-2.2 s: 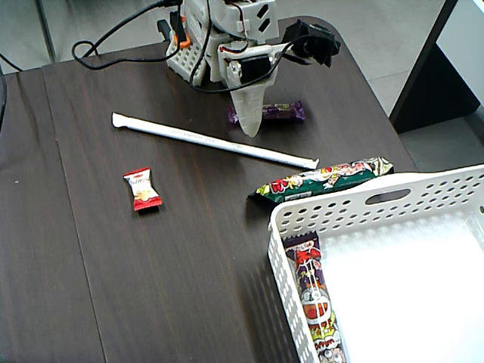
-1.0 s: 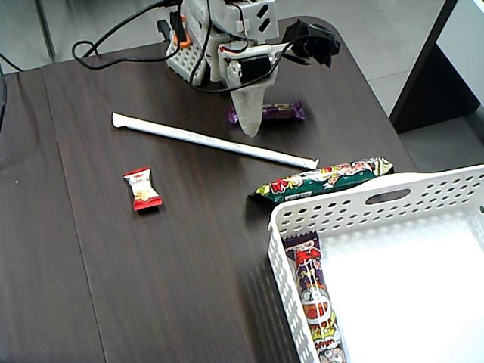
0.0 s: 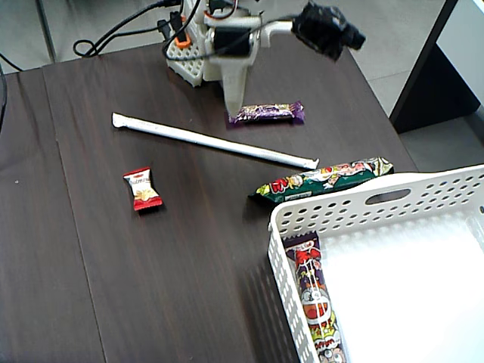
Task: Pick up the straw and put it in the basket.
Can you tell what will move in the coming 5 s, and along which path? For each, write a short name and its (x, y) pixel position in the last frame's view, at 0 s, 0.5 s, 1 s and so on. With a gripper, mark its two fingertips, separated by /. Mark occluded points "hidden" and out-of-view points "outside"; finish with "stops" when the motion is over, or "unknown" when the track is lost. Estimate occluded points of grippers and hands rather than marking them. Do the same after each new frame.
white paper-wrapped straw: (215, 142) (215, 142) (215, 142) (215, 142) (215, 142) (215, 142) (215, 142) (214, 144) (214, 153) (230, 146) (289, 127)
green snack packet: (322, 182) (322, 182) (322, 182) (322, 182) (322, 182) (322, 182) (322, 182) (322, 182) (322, 194) (324, 206) (326, 209)
white robot gripper: (234, 116)/(233, 112) (211, 135)/(211, 129) (190, 146)/(192, 137) (181, 155)/(188, 131) (180, 168)/(189, 129) (177, 164)/(185, 127) (170, 151)/(178, 124) (160, 147)/(166, 132) (156, 150)/(160, 139) (170, 145)/(173, 135) (224, 133)/(224, 124)

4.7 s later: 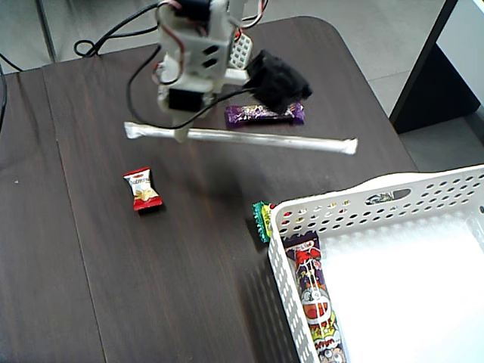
white paper-wrapped straw: (240, 138) (322, 120) (427, 137) (438, 178) (426, 225) (414, 272) stops
white robot gripper: (180, 141)/(182, 131) (253, 129)/(252, 119) (368, 171)/(362, 164) (384, 200)/(377, 190) (376, 226)/(368, 211) (368, 253)/(358, 232) (310, 185)/(304, 173) (266, 137)/(263, 131) (252, 129)/(250, 124) (250, 131)/(248, 126) (248, 133)/(247, 129)

